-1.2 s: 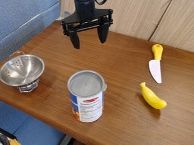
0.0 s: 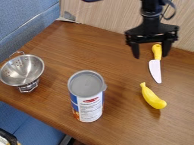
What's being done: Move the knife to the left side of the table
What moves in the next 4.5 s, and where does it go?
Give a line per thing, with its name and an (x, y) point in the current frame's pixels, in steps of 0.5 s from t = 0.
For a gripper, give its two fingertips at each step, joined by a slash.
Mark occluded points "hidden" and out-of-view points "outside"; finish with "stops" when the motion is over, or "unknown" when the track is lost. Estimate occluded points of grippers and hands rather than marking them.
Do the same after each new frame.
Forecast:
toy knife with yellow handle and white blade: (156, 63) (156, 63) (156, 63) (158, 63) (160, 64) (143, 47) (116, 35) (78, 32) (65, 43) (62, 48)
black robot gripper: (137, 58)/(164, 57) (151, 55)/(176, 54) (151, 57)/(171, 55) (152, 60)/(166, 59) (153, 60)/(163, 59) (135, 43)/(145, 41) (107, 32)/(117, 30) (71, 32)/(79, 29) (57, 42)/(65, 39) (53, 47)/(63, 44)

